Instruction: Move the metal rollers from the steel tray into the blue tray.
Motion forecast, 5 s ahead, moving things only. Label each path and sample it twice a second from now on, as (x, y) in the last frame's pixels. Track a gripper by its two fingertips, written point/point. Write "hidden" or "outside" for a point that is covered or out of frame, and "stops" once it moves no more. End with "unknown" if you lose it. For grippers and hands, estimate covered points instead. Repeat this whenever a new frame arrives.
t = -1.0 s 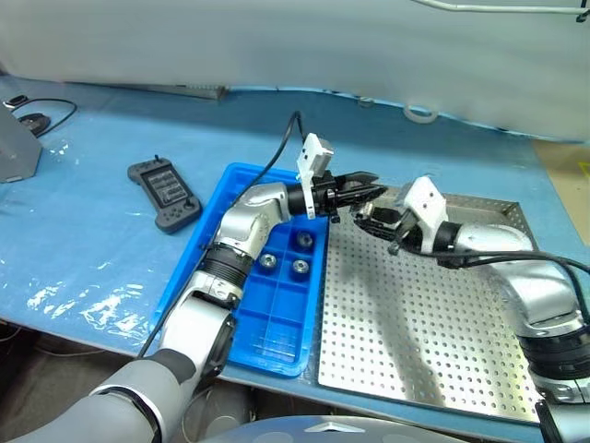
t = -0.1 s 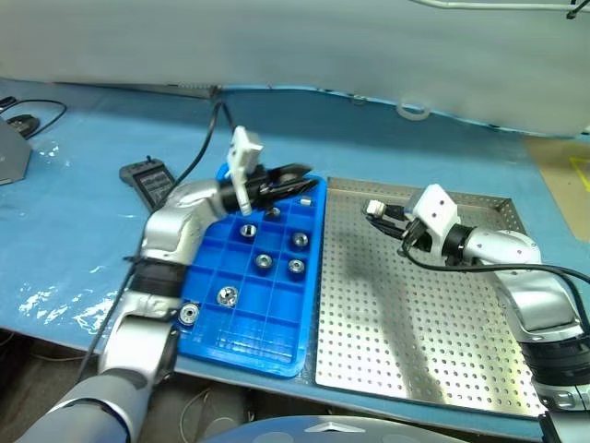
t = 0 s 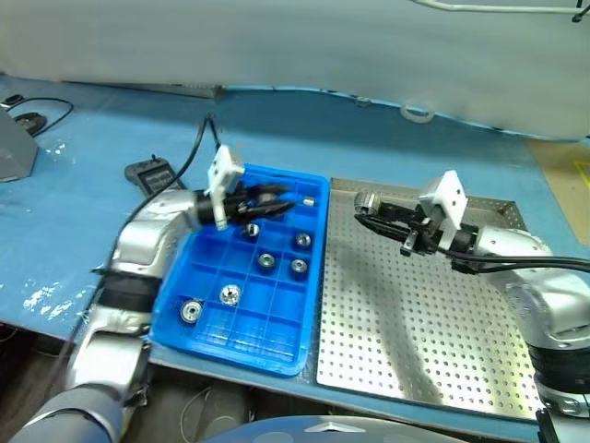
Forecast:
metal roller: (367, 202) (325, 289) (289, 255) (279, 285) (267, 308) (250, 317) (243, 327) (240, 321) stops
metal roller: (265, 198) (229, 230) (225, 227) (228, 223) (237, 219) (237, 220) (236, 224) (235, 233) (232, 247) (158, 207) (186, 228)
left gripper: (289, 188)/(296, 203) (255, 221)/(257, 236) (250, 214)/(255, 231) (251, 209)/(260, 224) (260, 206)/(268, 221) (258, 209)/(266, 223) (259, 212)/(265, 226) (260, 222)/(265, 238) (261, 238)/(263, 253) (181, 194)/(191, 201) (208, 215)/(217, 227)
right gripper: (360, 200)/(354, 216) (322, 283)/(319, 301) (287, 248)/(286, 267) (274, 281)/(277, 302) (268, 304)/(270, 326) (266, 306)/(267, 329) (277, 281)/(276, 303) (304, 212)/(296, 230) (317, 188)/(304, 202) (315, 193)/(303, 206) (310, 197)/(299, 210)

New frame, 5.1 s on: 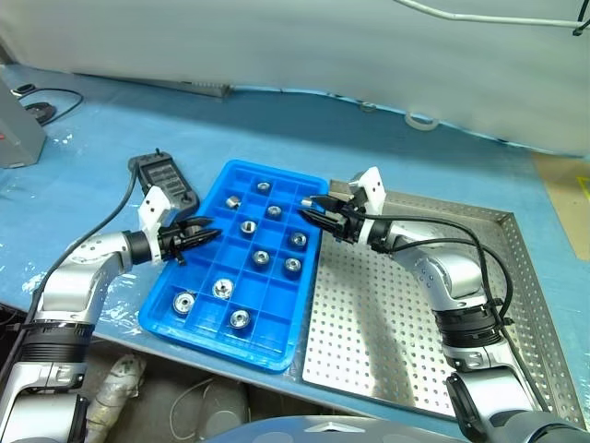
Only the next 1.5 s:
metal roller: (192, 233) hidden hidden (211, 246)
left gripper: (214, 220)/(222, 232) (215, 219)/(230, 237) (239, 203)/(253, 222) (267, 184)/(282, 202)
right gripper: (309, 197)/(298, 211) (312, 198)/(299, 212) (337, 193)/(322, 204) (369, 187)/(351, 194)

